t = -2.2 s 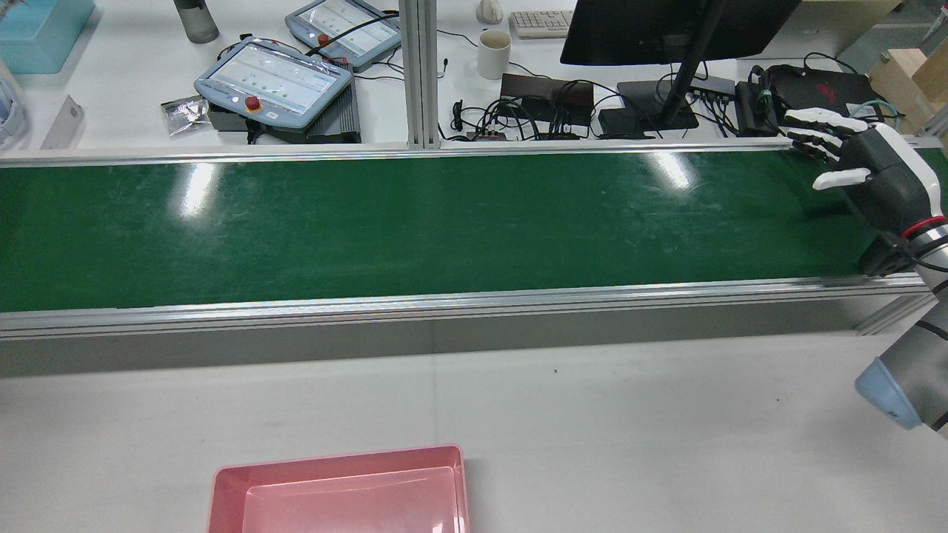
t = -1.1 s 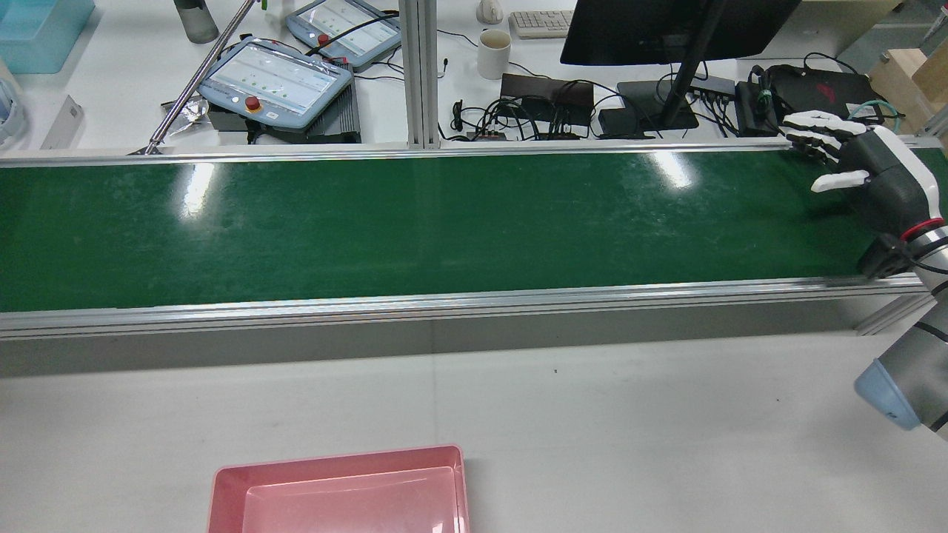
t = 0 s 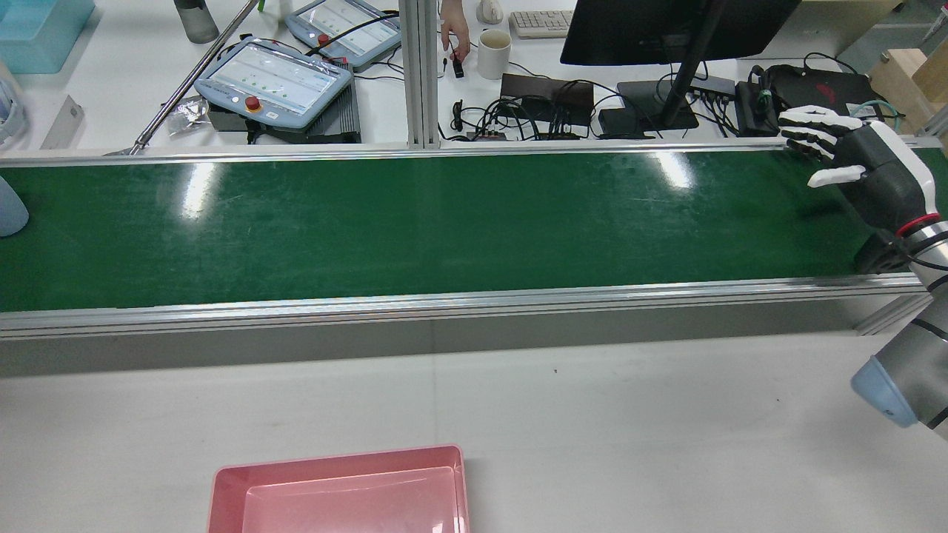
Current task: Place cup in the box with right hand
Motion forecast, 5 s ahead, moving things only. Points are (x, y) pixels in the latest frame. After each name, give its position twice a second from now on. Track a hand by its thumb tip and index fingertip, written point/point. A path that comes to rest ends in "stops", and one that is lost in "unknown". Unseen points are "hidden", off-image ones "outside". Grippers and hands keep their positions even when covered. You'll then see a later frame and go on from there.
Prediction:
blue plastic cup: (0, 195) (26, 193) (64, 191) (106, 190) (152, 188) (199, 187) (245, 186) (293, 184) (339, 182) (385, 181) (429, 179)
right robot hand: (809, 184)/(779, 114) (811, 185)/(783, 112) (809, 184)/(780, 111) (809, 181)/(779, 117) (809, 179)/(781, 116) (809, 178)/(783, 112) (806, 180)/(780, 115) (794, 175)/(770, 111) (785, 174)/(761, 109) stops
human hand on the left: (446, 49)/(459, 59) outside (499, 4)/(493, 13) stops

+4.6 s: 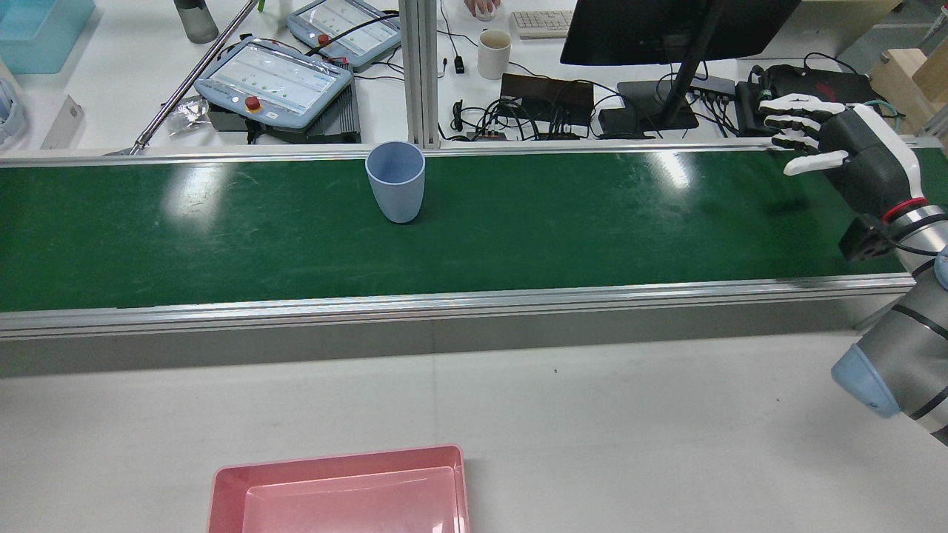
blue plastic cup: (396, 181) (438, 179) (479, 178) (519, 177) (562, 176) (603, 175) (642, 175) (680, 174) (717, 173) (747, 172) (756, 169)
right robot hand: (785, 172)/(760, 104) (776, 177)/(752, 108) (762, 189)/(740, 120) (756, 195)/(734, 125) (755, 195)/(733, 127) (755, 197)/(732, 129) (755, 197)/(732, 130) (754, 198)/(730, 131) (752, 199)/(728, 132) (751, 203)/(729, 135) (749, 213)/(734, 142)

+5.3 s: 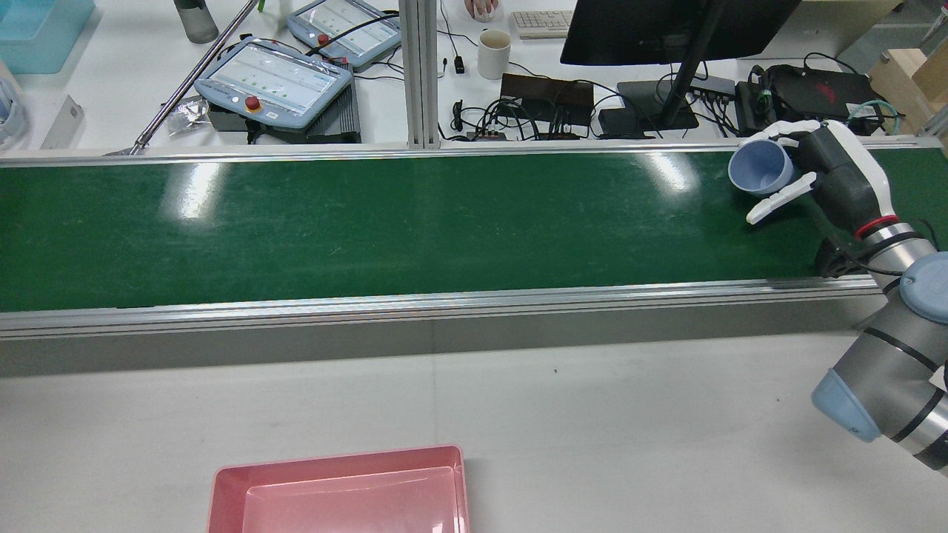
blue plastic cup: (761, 167) (756, 142) (680, 153) (530, 306) (425, 431) (399, 469) (364, 484) (323, 526) (305, 532) (304, 532) (311, 528)
right robot hand: (748, 221)/(738, 147) (735, 188)/(735, 114) (658, 207)/(650, 123) (544, 346)/(490, 278) (460, 462)/(379, 402) (416, 512)/(352, 438) (385, 525)/(327, 412) (420, 501)/(334, 356) (560, 336)/(503, 226) (758, 197)/(723, 116) (909, 160)/(882, 93)

